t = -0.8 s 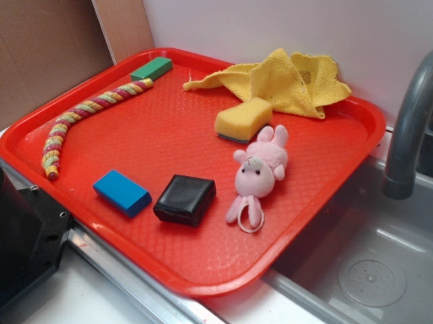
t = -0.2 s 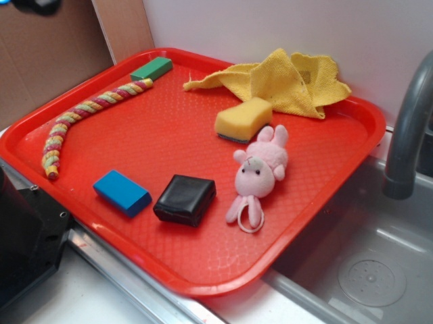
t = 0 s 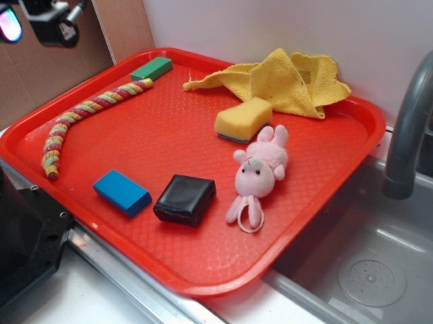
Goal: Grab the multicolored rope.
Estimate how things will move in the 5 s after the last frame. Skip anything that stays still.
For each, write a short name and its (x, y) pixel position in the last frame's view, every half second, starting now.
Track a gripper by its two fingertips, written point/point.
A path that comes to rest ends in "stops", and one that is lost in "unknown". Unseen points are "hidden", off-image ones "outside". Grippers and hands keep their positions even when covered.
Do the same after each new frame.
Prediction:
multicolored rope: (81, 112) (81, 112) (82, 113) (79, 114) (72, 117) stops
robot's right gripper: (13, 39)/(60, 42) (22, 100)/(72, 95) (10, 137)/(58, 135) (5, 159)/(49, 163) outside/(25, 174) outside/(13, 182) outside/(13, 182) (9, 151)/(54, 154) (11, 139)/(55, 140) (31, 132)/(72, 133) (45, 142)/(85, 144)

